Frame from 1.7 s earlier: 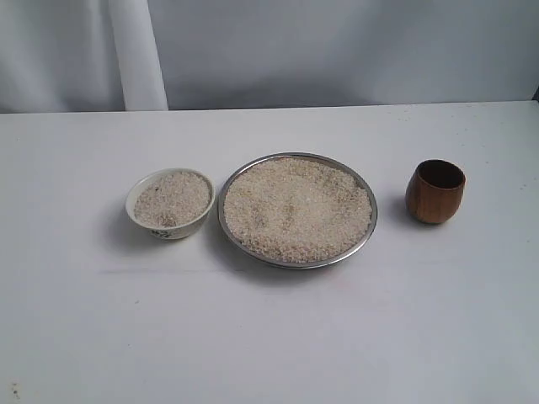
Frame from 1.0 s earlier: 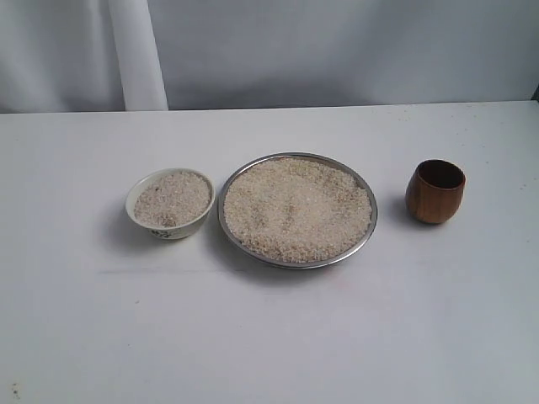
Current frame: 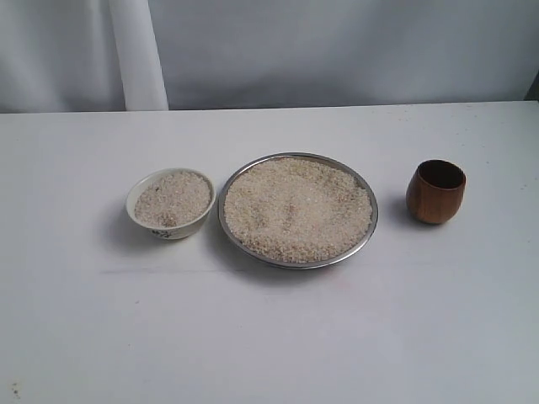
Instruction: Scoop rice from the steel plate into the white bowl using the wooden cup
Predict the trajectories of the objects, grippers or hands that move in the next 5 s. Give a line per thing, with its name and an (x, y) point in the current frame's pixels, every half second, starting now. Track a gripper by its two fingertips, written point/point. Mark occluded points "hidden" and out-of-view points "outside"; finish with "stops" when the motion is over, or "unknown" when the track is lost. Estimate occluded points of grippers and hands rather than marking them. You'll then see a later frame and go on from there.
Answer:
wooden cup: (435, 192) (435, 192) (435, 192) (435, 192) (435, 192) (435, 192) (441, 195) (446, 195) (438, 187) (432, 186) (434, 186)
robot's right gripper: outside outside outside (480, 105)/(480, 105) (431, 121)/(502, 104) (413, 156)/(480, 130) (402, 187)/(464, 166) (398, 202)/(458, 181) (396, 177)/(457, 150) (401, 196)/(460, 176) (394, 191)/(451, 175)

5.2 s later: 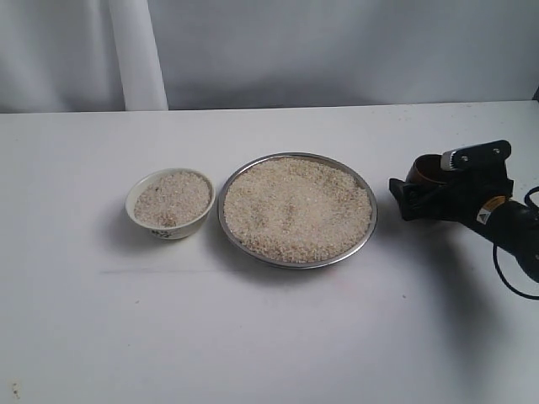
wooden cup: (435, 186) (435, 186) (435, 186) (433, 183) (432, 183) (437, 171) (412, 123) (366, 126) (350, 181) (338, 197) (325, 200)
robot's right gripper: (394, 186)/(451, 172) (393, 184)/(450, 168) (393, 184)/(450, 168) (391, 180)/(442, 166) (396, 181)/(438, 170) (398, 181)/(440, 166) (386, 141)/(429, 108) (351, 143)/(355, 85) (367, 205)/(350, 158) (333, 232)/(321, 185) (317, 232)/(319, 185)

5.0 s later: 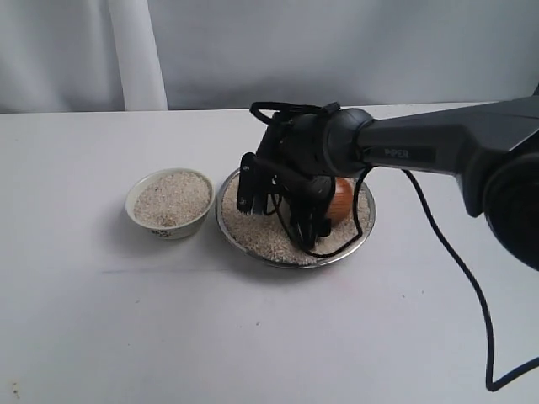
wooden cup: (325, 200) (316, 199) (307, 198) (304, 195) (303, 180) (275, 150) (223, 123) (200, 149) (193, 157) (194, 152) (194, 146)
robot's right gripper: (317, 232)/(319, 185) (298, 224)/(310, 181) (283, 225)/(302, 186) (285, 220)/(313, 185) (276, 186)/(308, 153) (250, 165)/(282, 126) (194, 136)/(217, 89) (188, 182)/(190, 131) (207, 176)/(190, 127) (214, 176)/(190, 131) (208, 166)/(177, 123)

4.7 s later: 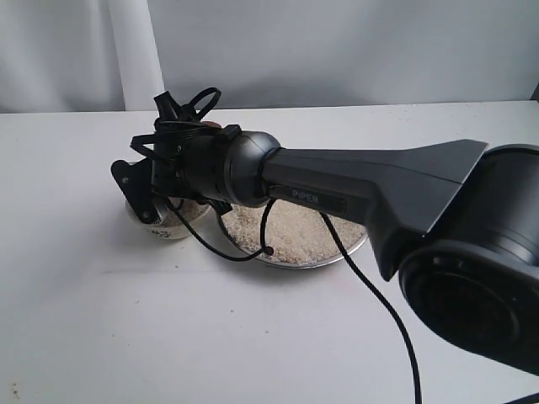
wooden cup: (195, 150) (193, 143) (191, 136) (203, 128) (235, 120) (324, 127) (343, 166) (332, 192) (310, 192) (303, 192) (299, 191)
robot's right gripper: (211, 173)/(186, 129) (202, 166)/(167, 126) (206, 155)/(168, 117) (198, 162)/(160, 123) (218, 159)/(204, 102) (320, 164)/(315, 113) (350, 205)/(338, 160) (327, 228)/(318, 185) (302, 228)/(308, 188) (284, 228)/(296, 190) (285, 224)/(304, 189)

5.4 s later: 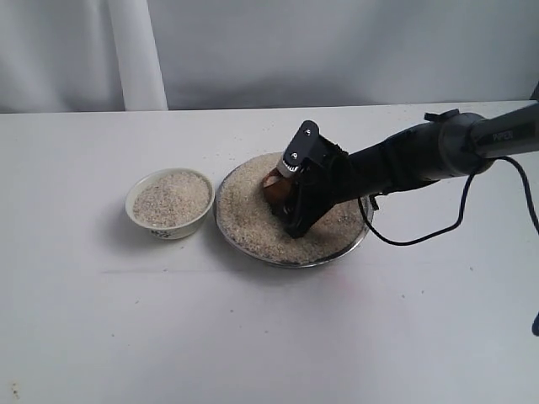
wooden cup: (290, 192) (277, 162) (264, 121) (217, 91) (193, 125) (184, 123) (166, 134) (165, 132) (173, 135) (179, 138) (166, 142)
robot's right gripper: (267, 223)/(286, 188) (256, 191)/(276, 154) (240, 154)/(263, 112) (185, 106)/(210, 53) (171, 141)/(189, 89) (172, 149)/(179, 96) (163, 156)/(173, 103) (156, 159)/(178, 109) (180, 172)/(180, 119) (184, 153)/(169, 102) (176, 156)/(150, 110)

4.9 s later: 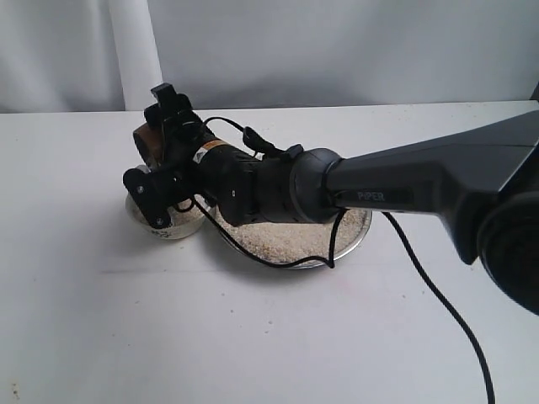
wooden cup: (165, 143) (168, 136) (165, 136) (163, 134) (174, 128) (185, 122) (196, 116) (249, 107) (299, 102) (331, 117) (332, 132)
robot's right gripper: (178, 158)/(153, 111) (180, 147)/(150, 104) (177, 146)/(144, 105) (176, 143)/(142, 104) (189, 135)/(156, 96) (195, 131)/(161, 93) (200, 135)/(190, 84) (205, 134)/(236, 81) (284, 132)/(314, 67) (310, 136)/(334, 74) (336, 158)/(338, 102)

